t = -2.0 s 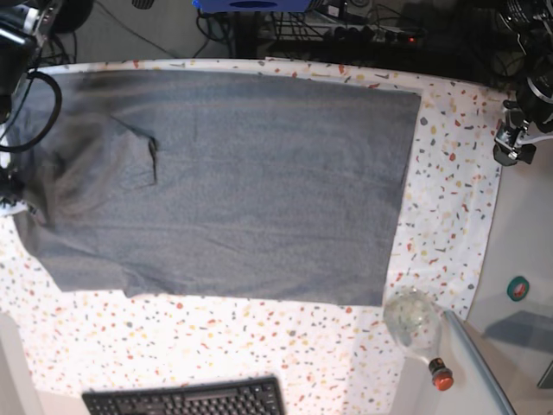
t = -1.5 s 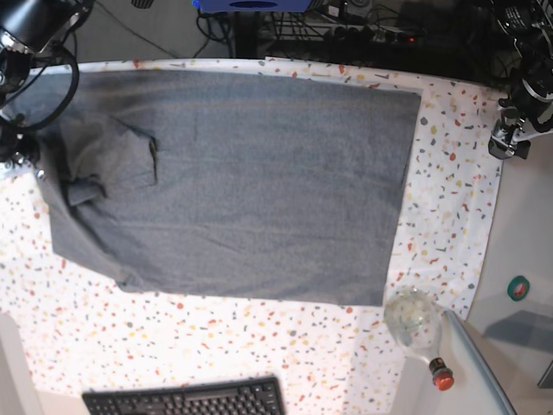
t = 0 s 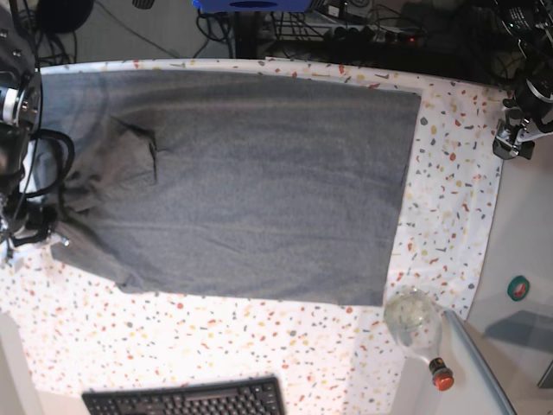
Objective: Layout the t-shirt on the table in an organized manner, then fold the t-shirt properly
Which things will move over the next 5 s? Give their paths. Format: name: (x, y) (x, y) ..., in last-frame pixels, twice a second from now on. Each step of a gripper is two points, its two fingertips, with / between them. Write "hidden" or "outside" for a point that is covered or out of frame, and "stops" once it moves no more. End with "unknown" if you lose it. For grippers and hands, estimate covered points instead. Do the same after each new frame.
grey t-shirt: (217, 184) (215, 184) (213, 184) (213, 184) (213, 184) (213, 182) (212, 179) (210, 175) stops
robot's left gripper: (514, 121)/(504, 155) (510, 131)/(498, 164) (456, 233)/(431, 259) (425, 231)/(397, 254) (411, 232)/(383, 253) (400, 231)/(376, 248) (380, 233)/(379, 234) (377, 194)/(375, 195) (386, 169)/(379, 177) (441, 205)/(419, 245) (422, 212)/(391, 242)
robot's right gripper: (49, 233)/(48, 232) (36, 266)/(35, 265) (42, 271)/(41, 271) stops

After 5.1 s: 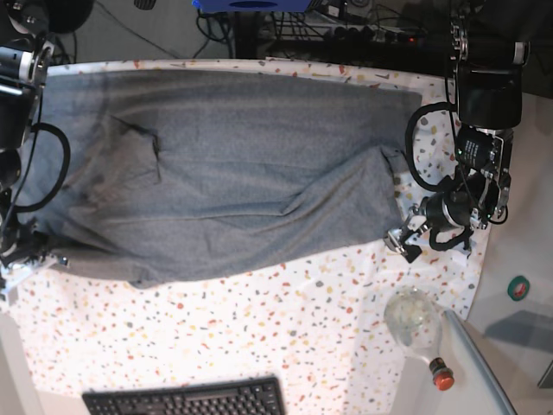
grey t-shirt: (209, 171) (209, 171) (209, 172) (212, 178) (213, 182) (212, 182) (211, 182) (209, 172) (207, 157) (205, 149) (206, 147)
robot's left gripper: (424, 213)/(393, 243) (418, 216)/(385, 242) (402, 217)/(392, 226) (398, 267)/(397, 268) (399, 306)/(398, 307) (399, 314)/(398, 314) (399, 286)/(399, 287) (407, 252)/(407, 253) (420, 221)/(419, 221) (428, 196)/(427, 197) (428, 186)/(427, 186)
robot's right gripper: (42, 268)/(41, 267) (43, 268)/(42, 267) (43, 268)/(42, 267) (46, 269)/(46, 268) (29, 295)/(28, 295) (40, 281)/(39, 280) (31, 280)/(30, 279) (34, 254)/(33, 254) (17, 232)/(16, 232) (17, 197)/(16, 196) (31, 180)/(30, 180)

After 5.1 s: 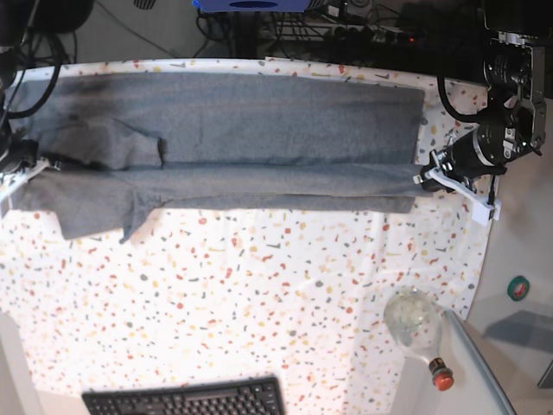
robot's left gripper: (427, 187)/(427, 187) (425, 185)/(424, 186) (426, 185)/(425, 186) (520, 175)/(493, 204) (551, 142)/(526, 167) (547, 136)/(523, 162) (546, 137)/(523, 164) (546, 135)/(523, 162) (545, 136)/(522, 162) (542, 134)/(516, 157) (461, 180)/(420, 178)
robot's right gripper: (30, 180)/(29, 179) (26, 164)/(25, 164) (29, 162)/(23, 160) (66, 246)/(29, 231) (78, 249)/(44, 234) (61, 230)/(60, 229) (56, 181)/(55, 181) (82, 165)/(58, 154) (90, 174)/(90, 174) (88, 153)/(87, 153) (67, 154)/(66, 154)

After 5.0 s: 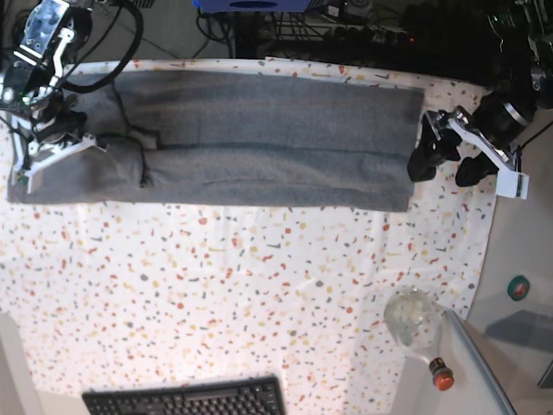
grey t-shirt: (210, 141) (210, 141) (232, 144) (253, 148) (255, 155) (240, 154) stops
robot's left gripper: (461, 180)/(420, 178) (445, 169)/(411, 177) (404, 172)/(373, 177) (430, 178)/(428, 178) (383, 175)/(381, 175) (321, 182)/(319, 182) (314, 177)/(311, 177) (312, 167)/(310, 167) (313, 172)/(310, 172) (315, 177)/(312, 177) (312, 177)/(310, 177)
robot's right gripper: (67, 154)/(66, 154) (59, 154)/(58, 154) (53, 154)/(53, 154) (53, 154)/(53, 154) (54, 154)/(54, 154) (53, 153)/(53, 153) (53, 153)/(53, 153) stops

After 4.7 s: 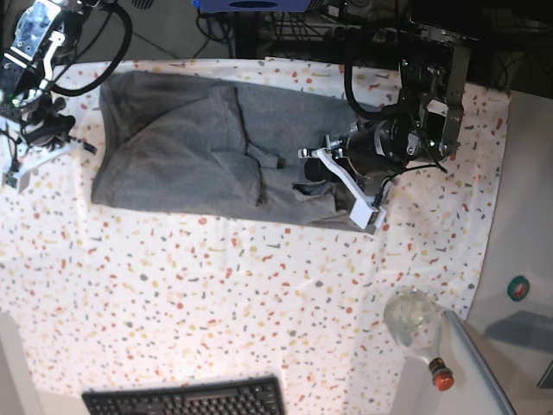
grey t-shirt: (239, 154) (239, 154) (239, 154) (241, 153) (241, 153) (241, 153) (241, 153) (238, 154) (226, 158) (224, 163) (251, 160)
robot's left gripper: (313, 177)/(310, 177) (312, 177)/(310, 177) (311, 167)/(293, 166) (255, 167)/(228, 162) (437, 171)/(437, 171) (455, 154)/(455, 154) (408, 163)/(407, 163) (382, 153)/(381, 152) (361, 146)/(360, 145) (329, 144)/(329, 144) (326, 146)/(325, 146)
robot's right gripper: (53, 157)/(53, 157) (53, 157)/(53, 157) (53, 157)/(53, 156) (54, 156)/(53, 156) (64, 177)/(59, 173) (96, 169)/(80, 145) (149, 153)/(126, 137) (141, 160)/(130, 151) (110, 172)/(109, 171) (126, 187)/(124, 186) (199, 181)/(197, 180)

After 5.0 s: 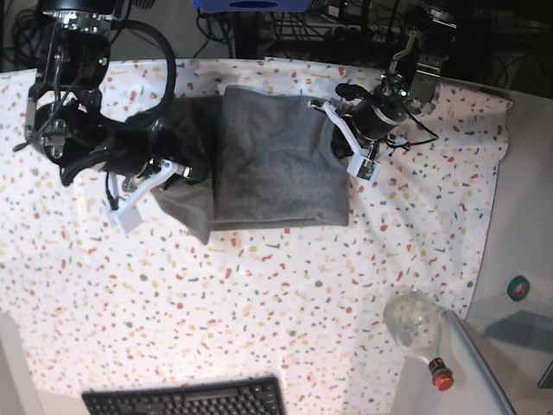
grey t-shirt: (251, 160) (269, 161) (269, 159) (270, 159) stops
robot's left gripper: (326, 146)/(325, 146) (323, 146)/(323, 146) (323, 145)/(323, 145) (323, 145)/(323, 145) (325, 145)/(324, 145) (456, 130)/(455, 130) (514, 112)/(514, 112) (533, 92)/(532, 92) stops
robot's right gripper: (199, 181)/(197, 180) (251, 186)/(249, 185) (270, 184)/(268, 184) (280, 169)/(277, 169) (282, 173)/(280, 173) (285, 170)/(269, 167) (334, 155)/(317, 157) (243, 195)/(242, 195) (211, 189)/(210, 189) (255, 179)/(255, 179) (331, 208)/(331, 208)

